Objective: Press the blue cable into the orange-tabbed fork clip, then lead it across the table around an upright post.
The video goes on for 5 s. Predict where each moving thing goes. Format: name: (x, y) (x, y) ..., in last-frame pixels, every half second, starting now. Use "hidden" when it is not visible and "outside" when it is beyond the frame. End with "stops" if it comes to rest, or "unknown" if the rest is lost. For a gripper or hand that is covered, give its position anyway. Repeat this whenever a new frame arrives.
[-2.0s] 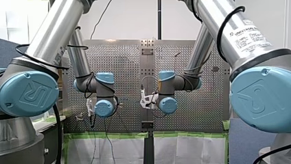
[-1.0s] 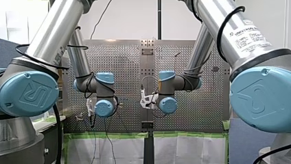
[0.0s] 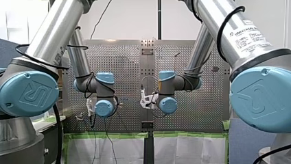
robot's left gripper: (114, 100) (114, 100) (114, 100) (114, 100) (114, 100) (114, 100) (114, 100) (113, 103) (112, 108) stops
robot's right gripper: (156, 97) (156, 97) (156, 97) (156, 97) (156, 97) (156, 97) (156, 97) (156, 97) (156, 96) (155, 101) (157, 118)

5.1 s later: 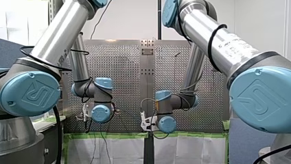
blue cable: (104, 136) (105, 133) (105, 132) (101, 134) (98, 136) stops
robot's left gripper: (111, 106) (109, 98) (108, 97) (105, 98) (101, 103) (102, 110) (106, 113) (104, 111) (103, 111) (103, 113) (102, 115)
robot's right gripper: (157, 119) (152, 100) (151, 95) (150, 105) (150, 111) (153, 115) (154, 115) (153, 119) (152, 118) (152, 121) (153, 122)

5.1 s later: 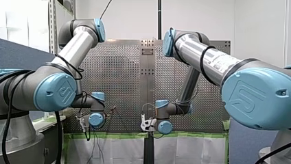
robot's right gripper: (152, 121) (152, 119) (152, 118) (153, 117) (153, 118) (154, 119) (155, 116) (159, 114) stops

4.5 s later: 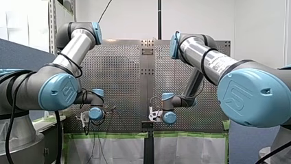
blue cable: (99, 136) (102, 136) (105, 135) stops
robot's left gripper: (102, 115) (103, 118) (104, 115) (106, 112) (107, 112) (109, 112) (109, 112) (111, 113) (114, 113) (119, 109) (126, 104)

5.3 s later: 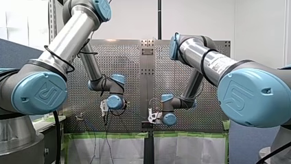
blue cable: (106, 135) (106, 135) (106, 135) (104, 135) (100, 135) (103, 135) (104, 135) (105, 135) (106, 134) (107, 133) (109, 131)
robot's left gripper: (124, 104) (125, 110) (125, 111) (118, 109) (119, 113) (123, 112) (125, 110) (124, 109) (125, 109) (126, 110) (132, 102)
robot's right gripper: (160, 115) (160, 116) (159, 116) (160, 116) (160, 116) (160, 116) (161, 116) (161, 116) (161, 116) (161, 116) (162, 108)

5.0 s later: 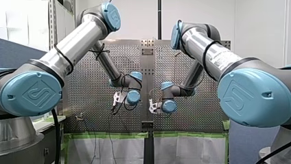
blue cable: (109, 131) (109, 127) (110, 124) (110, 120) (111, 117) (111, 114) (112, 112) (112, 110) (113, 108) (113, 107) (114, 106)
robot's left gripper: (132, 101) (136, 89) (136, 73) (135, 67) (137, 62) (139, 53) (140, 51) (142, 45) (146, 45) (152, 46) (155, 44)
robot's right gripper: (161, 107) (158, 95) (157, 79) (158, 62) (161, 45) (165, 42) (172, 39) (179, 39) (186, 38) (192, 39) (198, 41)

